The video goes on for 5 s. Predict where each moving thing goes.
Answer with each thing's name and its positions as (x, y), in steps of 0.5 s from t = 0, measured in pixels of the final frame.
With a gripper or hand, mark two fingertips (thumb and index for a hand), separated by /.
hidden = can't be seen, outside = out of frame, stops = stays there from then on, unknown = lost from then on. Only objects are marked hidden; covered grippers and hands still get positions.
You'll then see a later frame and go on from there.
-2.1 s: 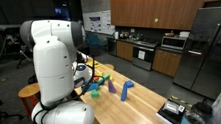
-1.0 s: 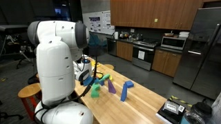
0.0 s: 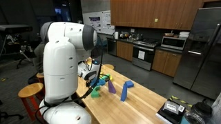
green arch block: (95, 92) (95, 92) (95, 92) (95, 92) (95, 92) (95, 92) (95, 92) (95, 91) (92, 91) (87, 88) (83, 87)
seated person's hand: outside outside outside outside outside (47, 36)/(49, 33) (32, 37)/(33, 34) (27, 37)/(27, 35) (29, 37)/(29, 34) (33, 40)/(31, 37) outside
gripper: (97, 86)/(89, 88) (96, 87)/(88, 89) (98, 86)/(90, 88) (99, 87)/(91, 88) (98, 88)/(90, 89) (97, 89)/(90, 91) (97, 89)/(89, 90) (95, 91)/(91, 91) (91, 91)/(87, 91) (87, 89)/(83, 88) (83, 88)/(80, 86)

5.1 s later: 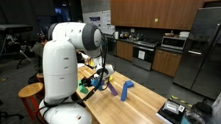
green arch block: (82, 87) (82, 86) (83, 86) (85, 85) (87, 83) (89, 82) (90, 81) (89, 79) (86, 78) (81, 80) (81, 82)
gripper: (82, 87)/(80, 86) (82, 87)/(79, 84) (83, 86)/(80, 84) (85, 85)/(82, 83) (86, 84)/(84, 82) (88, 82)/(85, 81) (89, 81)/(86, 80) (89, 79)/(86, 78) (85, 78)/(82, 77) (80, 80)/(77, 79) (81, 82)/(78, 81)

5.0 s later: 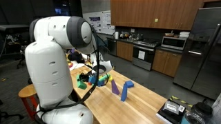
green arch block: (81, 82) (81, 84) (81, 85) (83, 84) (84, 84) (86, 85) (87, 85) (88, 84) (91, 85) (94, 85) (94, 85)
gripper: (81, 82)/(78, 81) (81, 83)/(78, 81) (81, 84)/(78, 82) (82, 83)/(80, 81) (83, 83)/(82, 81) (84, 84)/(83, 81) (86, 85)/(84, 82) (87, 84)/(85, 81) (90, 82)/(89, 79) (93, 84)/(92, 81) (93, 84)/(92, 81)

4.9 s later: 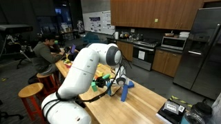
green arch block: (94, 85) (95, 86) (97, 85) (97, 85) (98, 85) (99, 84) (100, 84) (101, 85) stops
blue triangular block: (124, 93) (125, 93) (126, 94) (134, 99) stops
gripper: (93, 84)/(92, 81) (94, 85)/(93, 82) (96, 84)/(96, 81) (97, 84)/(96, 81) (97, 84)/(96, 81) (98, 84)/(98, 80) (98, 83)/(99, 80) (99, 85)/(100, 79) stops

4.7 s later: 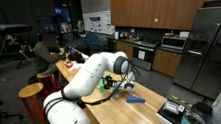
standing person's left hand: outside outside outside outside outside outside outside outside outside (218, 74)/(218, 76) (191, 64)/(191, 66)
gripper: (100, 85)/(101, 78) (100, 85)/(101, 78) (100, 85)/(101, 78) (100, 86)/(100, 79) (101, 86)/(100, 79) (101, 85)/(100, 79) (102, 85)/(101, 80) (103, 85)/(101, 81) (103, 86)/(101, 80) (105, 87)/(103, 80) (106, 87)/(104, 80)

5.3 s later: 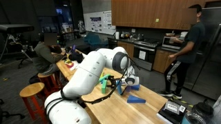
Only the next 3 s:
green arch block: (104, 87) (102, 86) (99, 87) stops
standing person's left hand: (169, 56)/(169, 58) (143, 50)/(142, 52) (130, 48)/(130, 50) (122, 44)/(122, 46) outside outside outside
standing person's right hand: (174, 38)/(172, 39) (148, 33)/(146, 34) (133, 30)/(132, 31) outside outside (127, 18)/(128, 16) (125, 16)/(126, 14)
gripper: (106, 86)/(104, 80) (102, 83)/(99, 77) (95, 81)/(92, 76) (90, 80)/(87, 75) stops

